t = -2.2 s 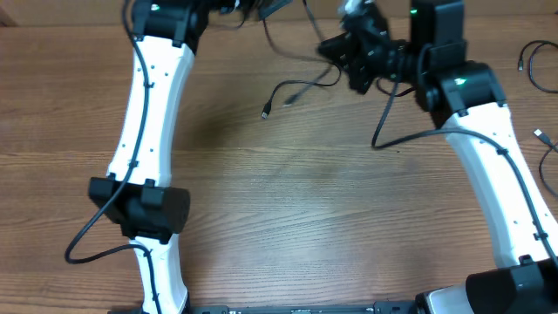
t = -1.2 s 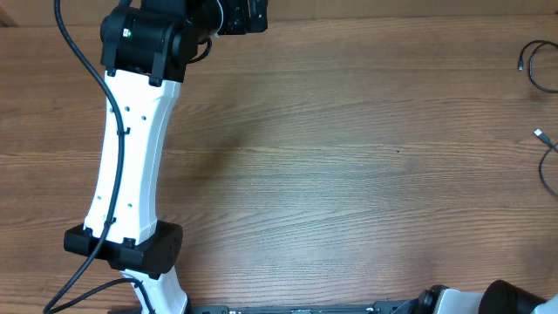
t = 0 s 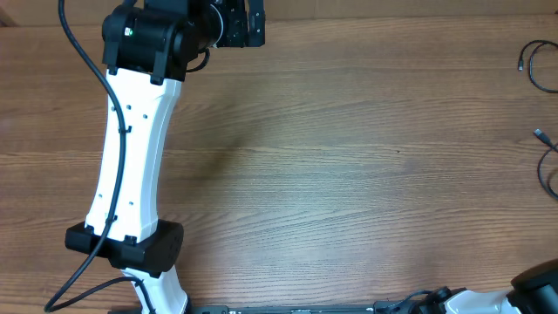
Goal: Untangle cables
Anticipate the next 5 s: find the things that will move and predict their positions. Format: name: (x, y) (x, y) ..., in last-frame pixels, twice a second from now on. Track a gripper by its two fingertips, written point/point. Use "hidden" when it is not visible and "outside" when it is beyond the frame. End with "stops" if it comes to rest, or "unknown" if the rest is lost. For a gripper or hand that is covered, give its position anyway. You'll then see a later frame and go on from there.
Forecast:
thin black cable: (553, 181) (555, 185) (551, 173) (549, 172) stops
robot's left gripper: (211, 20)/(263, 18) (218, 24)/(268, 24) (217, 27)/(267, 27) (217, 27)/(267, 27) (218, 22)/(268, 26) (216, 35)/(266, 40) (213, 41)/(262, 47) (211, 40)/(261, 46) (210, 44)/(260, 52) stops
robot's right gripper: outside outside outside outside (551, 57)/outside (410, 214)/(462, 136) (386, 286)/(451, 219) (461, 199)/outside outside outside/(496, 307) outside

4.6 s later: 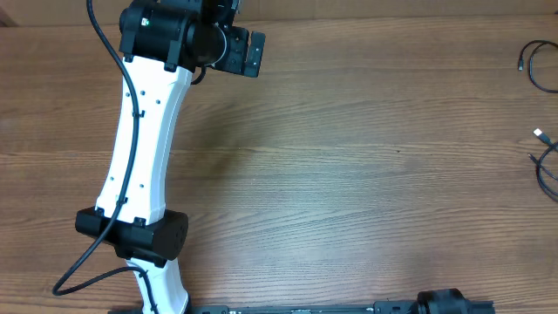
robot's left gripper: (209, 48)/(258, 57) (209, 47)/(259, 56) (209, 47)/(258, 58) (209, 50)/(258, 61) (208, 53)/(257, 64) (208, 53)/(257, 65) (206, 58)/(255, 70) outside/(272, 15) (174, 53)/(231, 82) (174, 143)/(224, 164) (165, 166)/(214, 181)
robot's right gripper: outside (460, 312)/outside (428, 196)/(510, 178) (399, 172)/(456, 156) (395, 172)/(445, 163) (392, 179)/(438, 173) stops

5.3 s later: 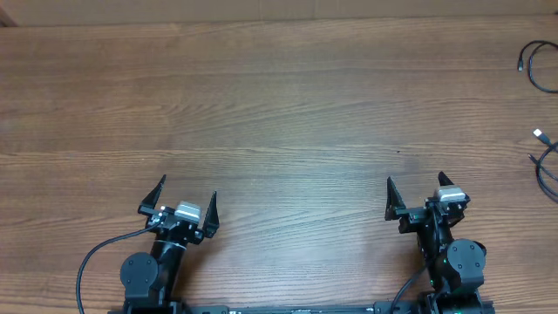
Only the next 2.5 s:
robot's left gripper: (167, 177)/(213, 192) (163, 178)/(210, 190) (156, 179)/(204, 188) (141, 185)/(190, 183) stops

